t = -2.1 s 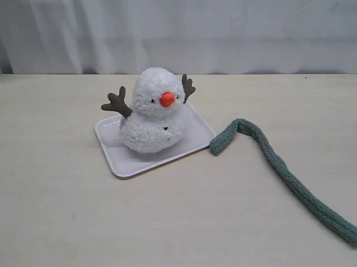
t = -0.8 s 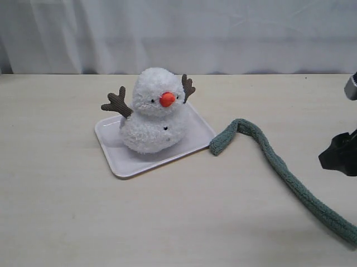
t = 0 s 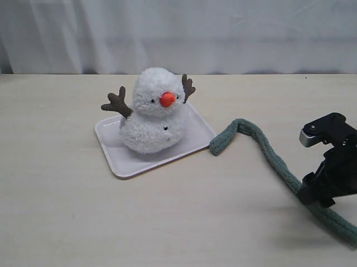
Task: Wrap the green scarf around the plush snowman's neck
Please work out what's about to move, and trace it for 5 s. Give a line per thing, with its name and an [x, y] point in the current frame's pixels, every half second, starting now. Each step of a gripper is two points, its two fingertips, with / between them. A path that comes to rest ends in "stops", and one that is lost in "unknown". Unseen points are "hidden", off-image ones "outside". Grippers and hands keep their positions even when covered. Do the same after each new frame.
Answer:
green scarf: [283, 169] [283, 169] [283, 169] [287, 150] [295, 99] [291, 89] [285, 91] [274, 71] [346, 49] [330, 115] [239, 87]
robot's right gripper: [301, 199]/[328, 184] [297, 204]/[322, 189] [298, 205]/[318, 193] [306, 184]/[308, 183] [328, 97]/[330, 95] outside outside outside outside outside [299, 2]/[302, 1]

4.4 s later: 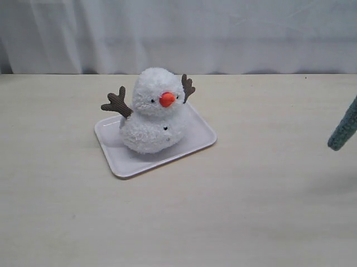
green scarf: [349, 121] [257, 92] [165, 63] [215, 102] [153, 116] [135, 101] [118, 81] [162, 110] [133, 111] [139, 100] [144, 97]
robot's right gripper: outside [336, 3]/[340, 1] [198, 8]/[200, 6] [223, 63]/[224, 61] [152, 84]/[153, 81] [127, 31]/[128, 28] [128, 22]/[129, 18] [161, 46]/[161, 42] [146, 43]/[147, 40] [176, 45]/[178, 44] [171, 76]/[172, 75]

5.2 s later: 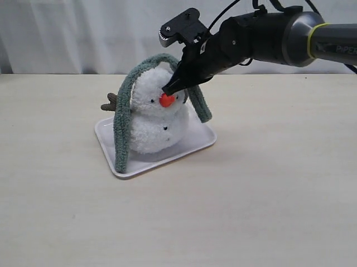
green scarf: [146, 99] [149, 105] [152, 110] [154, 112] stops
robot's right gripper: [182, 79]/[183, 78] [195, 102]/[196, 101] [184, 126]/[186, 125] [180, 126]/[189, 116] [178, 109]/[197, 91] [133, 106]/[156, 83] [115, 83]/[121, 78] [163, 71]/[166, 69] [107, 131]/[139, 117] [108, 135]/[138, 125] [109, 142]/[138, 134]

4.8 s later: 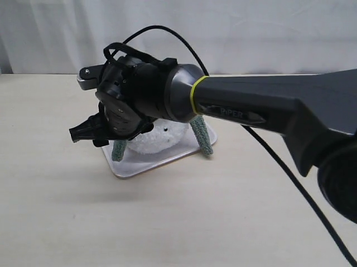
green scarf: [156, 111] [156, 111] [156, 111] [156, 111] [156, 111] [164, 110] [169, 112] [171, 117] [174, 121] [176, 124] [175, 123]
robot's right gripper: [105, 137]/[135, 129] [101, 135]/[128, 128] [105, 145]/[131, 139] [98, 149]/[124, 144] [121, 153]/[123, 152] [125, 132]/[127, 130] [143, 141]/[145, 140] [143, 157]/[145, 156] [165, 171]/[166, 169] [188, 173]/[188, 170] [190, 167]/[191, 164]

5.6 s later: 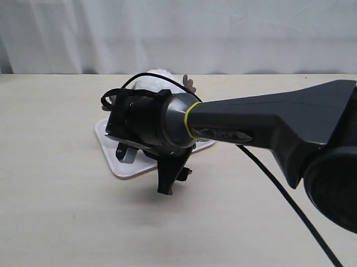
robot's right gripper: [187, 171]/[194, 141] [173, 144]/[180, 123] [123, 89]/[125, 87] [130, 70]/[132, 69] [129, 52]/[131, 51] [132, 89]/[134, 88] [132, 104]/[134, 103] [125, 78]/[127, 77] [141, 70]/[143, 69] [140, 91]/[142, 90] [136, 68]/[138, 66]

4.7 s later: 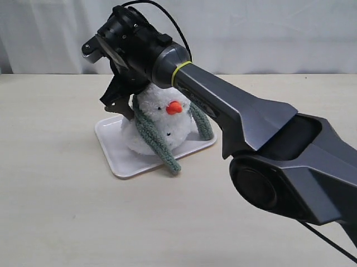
robot's right gripper: [140, 88]/[141, 87] [127, 56]/[129, 55] [120, 40]/[122, 39] [83, 11]/[85, 10] outside [215, 4]/[218, 3] [255, 95]/[277, 94] [226, 78]/[245, 69] [216, 118]/[233, 109] [199, 124]/[218, 112] [195, 128]/[213, 116]

